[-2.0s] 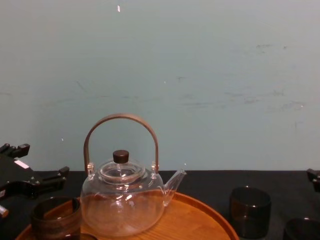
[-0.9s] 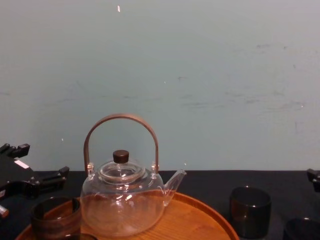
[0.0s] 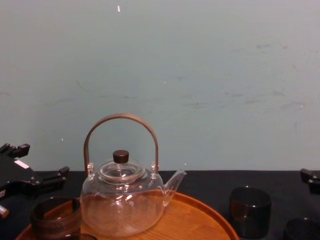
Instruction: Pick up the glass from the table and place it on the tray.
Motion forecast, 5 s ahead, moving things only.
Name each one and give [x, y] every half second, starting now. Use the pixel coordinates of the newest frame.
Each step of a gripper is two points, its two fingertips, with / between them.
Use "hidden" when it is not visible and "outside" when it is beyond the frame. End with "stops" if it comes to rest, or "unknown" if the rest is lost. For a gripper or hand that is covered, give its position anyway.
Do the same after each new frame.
dark tinted glass: [303, 232] [303, 232] [303, 232] [303, 232] [303, 232] [303, 232] [303, 232] [303, 232] [303, 232] [300, 230] [282, 223]
right gripper: [303, 175]/[319, 158] [313, 198]/[319, 178] outside outside outside outside [285, 239]/[319, 227] [283, 239]/[317, 226] [283, 239]/[316, 226] [279, 239]/[311, 223] [259, 234]/[291, 210]

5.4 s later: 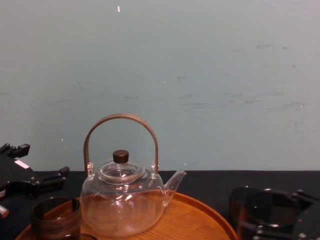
dark tinted glass: [269, 218] [223, 222] [178, 226] [172, 232] [170, 235] [163, 236] [159, 238] stops
right gripper: [242, 230]/[275, 199] [198, 235]/[230, 205] [153, 239]/[186, 211] [148, 239]/[180, 226] [147, 239]/[179, 232] [140, 239]/[171, 236] [134, 239]/[165, 239] [132, 239]/[165, 237] [132, 239]/[169, 231] [132, 239]/[173, 224] [158, 235]/[196, 206]

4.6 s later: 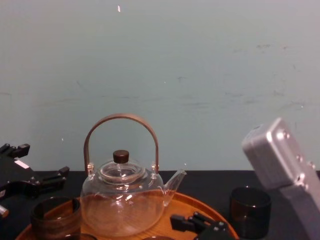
right gripper: [133, 239]/[174, 223] [164, 234]/[201, 202] [203, 228]/[238, 190] [248, 227]/[283, 194] [272, 229]/[309, 201] [282, 227]/[318, 203] [277, 215]/[313, 194] [256, 210]/[291, 191] [243, 208]/[278, 189] [239, 206]/[273, 187] [234, 205]/[267, 187]

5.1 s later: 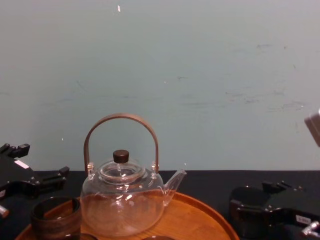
dark tinted glass: [250, 212] [250, 212] [250, 212] [249, 212] [249, 212] [249, 212] [249, 211] [250, 208] [241, 196] [221, 197] [206, 210]
right gripper: [233, 205]/[266, 187] [227, 208]/[258, 188] [227, 207]/[257, 188] [227, 206]/[256, 188] [227, 206]/[256, 188] [227, 206]/[256, 188] [228, 206]/[256, 188] [229, 202]/[258, 184] [219, 190]/[248, 171] [198, 192]/[228, 171] [184, 206]/[213, 184]

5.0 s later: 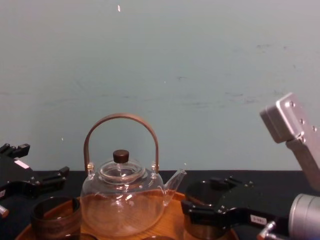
dark tinted glass: [206, 210] [200, 218] [197, 220] stops
right gripper: [184, 206]/[213, 184] [178, 216]/[206, 193] [174, 221]/[202, 197] [174, 229]/[205, 203] [178, 214]/[209, 188] [181, 203]/[213, 179] [211, 182]/[243, 161] [266, 179]/[301, 162] [291, 184]/[319, 166] stops

